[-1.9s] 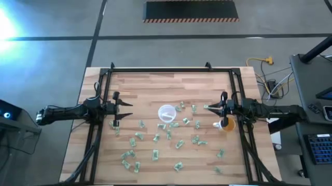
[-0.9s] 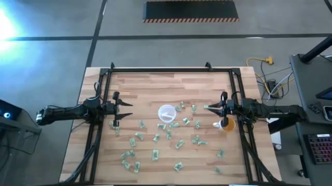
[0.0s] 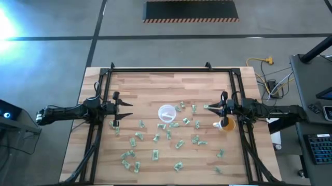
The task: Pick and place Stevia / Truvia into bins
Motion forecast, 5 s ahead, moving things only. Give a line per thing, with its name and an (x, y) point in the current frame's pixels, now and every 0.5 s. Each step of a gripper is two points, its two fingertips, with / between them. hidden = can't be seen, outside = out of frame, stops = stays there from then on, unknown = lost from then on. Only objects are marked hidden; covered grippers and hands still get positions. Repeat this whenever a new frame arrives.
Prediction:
robot's left gripper: (134, 108)/(134, 114) (134, 108)/(134, 114) (134, 106)/(134, 113) (132, 102)/(132, 108) (131, 100)/(131, 107) (132, 103)/(132, 109) (138, 105)/(138, 111) (146, 105)/(146, 111) (144, 100)/(145, 106) stops
robot's right gripper: (208, 109)/(208, 107) (210, 105)/(210, 103) (218, 99)/(218, 97) (214, 102)/(214, 100) (219, 92)/(220, 89) (209, 92)/(210, 90) (204, 99)/(204, 97) (206, 102)/(207, 99) (206, 106)/(208, 102) (207, 109)/(208, 104) (205, 110)/(207, 106)

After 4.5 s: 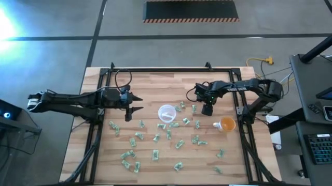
robot's left gripper: (143, 100)/(143, 107) (143, 101)/(144, 107) (143, 101)/(143, 107) (142, 101)/(143, 107) (142, 102)/(143, 108) (141, 104)/(142, 110) (142, 109)/(142, 115) (140, 118)/(140, 123) (141, 121)/(141, 126) (142, 123)/(141, 123) (145, 116)/(145, 116)
robot's right gripper: (207, 109)/(208, 104) (205, 110)/(207, 106) (205, 109)/(205, 107) (196, 102)/(196, 101) (175, 108)/(175, 108) (167, 112)/(167, 112) (168, 113)/(167, 109) (173, 116)/(172, 112) (174, 117)/(173, 114) (174, 116)/(173, 114) (178, 103)/(179, 101)

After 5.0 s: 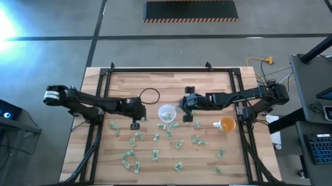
green sweetener packet: (144, 119) (153, 109) (164, 112) (168, 115) stops
green sweetener packet: (194, 108) hidden hidden hidden hidden hidden hidden hidden hidden (174, 108) (167, 115)
robot's left gripper: (145, 116)/(145, 116) (151, 106)/(151, 106) (163, 111)/(163, 111) (163, 109)/(163, 113) (151, 106)/(152, 111) (148, 106)/(148, 111) (148, 106)/(148, 112) (148, 107)/(148, 112) (145, 108)/(145, 114) (140, 111)/(140, 116) (138, 114)/(138, 118)
robot's right gripper: (178, 103)/(179, 101) (188, 105)/(189, 103) (191, 106)/(191, 105) (192, 110)/(193, 107) (193, 111)/(194, 108) (192, 109)/(195, 105) (194, 109)/(196, 106) (195, 108)/(195, 108) (186, 106)/(186, 106) (175, 109)/(175, 109) (169, 116)/(169, 116)

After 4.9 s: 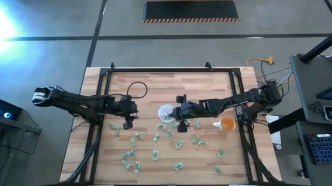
green sweetener packet: (139, 136) (139, 136) (139, 136) (139, 136) (139, 136) (139, 136) hidden hidden hidden (160, 122) (163, 120)
robot's left gripper: (138, 113)/(138, 117) (137, 123)/(137, 128) (139, 134)/(138, 138) (140, 132)/(139, 137) (140, 134)/(139, 136) (140, 134)/(140, 135) (139, 133)/(138, 137) (139, 134)/(139, 135) (151, 121)/(151, 121) (161, 115)/(161, 115) (165, 114)/(165, 115)
robot's right gripper: (169, 116)/(169, 116) (168, 115)/(168, 113) (172, 115)/(172, 112) (175, 114)/(175, 112) (177, 113)/(177, 111) (182, 112)/(182, 110) (182, 112)/(182, 110) (182, 112)/(182, 110) (187, 108)/(187, 107) (190, 112)/(190, 111) (189, 122)/(189, 121)

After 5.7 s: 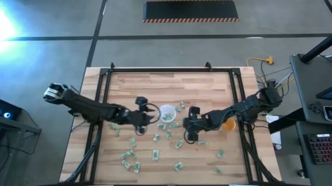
green sweetener packet: hidden hidden hidden hidden (178, 107) (175, 109) (172, 111) (170, 113) (168, 115) stops
robot's left gripper: (154, 110)/(154, 115) (143, 115)/(143, 121) (143, 117)/(143, 123) (142, 117)/(142, 123) (137, 125)/(136, 130) (132, 124)/(132, 128) (130, 122)/(130, 127) (129, 122)/(129, 127) (117, 121)/(119, 125) (118, 125)/(120, 129) (116, 127)/(118, 130)
robot's right gripper: (185, 124)/(185, 123) (186, 126)/(187, 122) (187, 123)/(188, 119) (186, 119)/(186, 119) (183, 106)/(183, 106) (174, 112)/(174, 112) (171, 116)/(171, 116) (171, 115)/(170, 112) (174, 115)/(174, 111) stops

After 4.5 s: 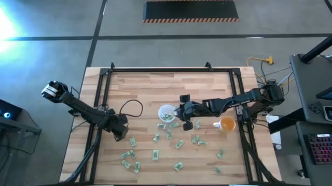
green sweetener packet: hidden hidden hidden hidden hidden hidden hidden (149, 118) (161, 114) (168, 112) (168, 114)
robot's left gripper: (118, 125)/(120, 129) (117, 126)/(118, 130) (119, 129)/(120, 132) (116, 133)/(117, 136) (116, 134)/(116, 137) (116, 135)/(116, 136) (125, 133)/(125, 134) (145, 120)/(145, 121) (162, 114)/(161, 114) (166, 110)/(166, 111) (167, 107)/(166, 111)
robot's right gripper: (175, 115)/(175, 111) (175, 115)/(174, 111) (175, 115)/(174, 112) (175, 115)/(174, 112) (175, 115)/(175, 112) (175, 115)/(175, 112) (175, 114)/(175, 112) (174, 112)/(174, 110) (187, 113)/(187, 111) (189, 117)/(189, 115) (191, 119)/(192, 117)

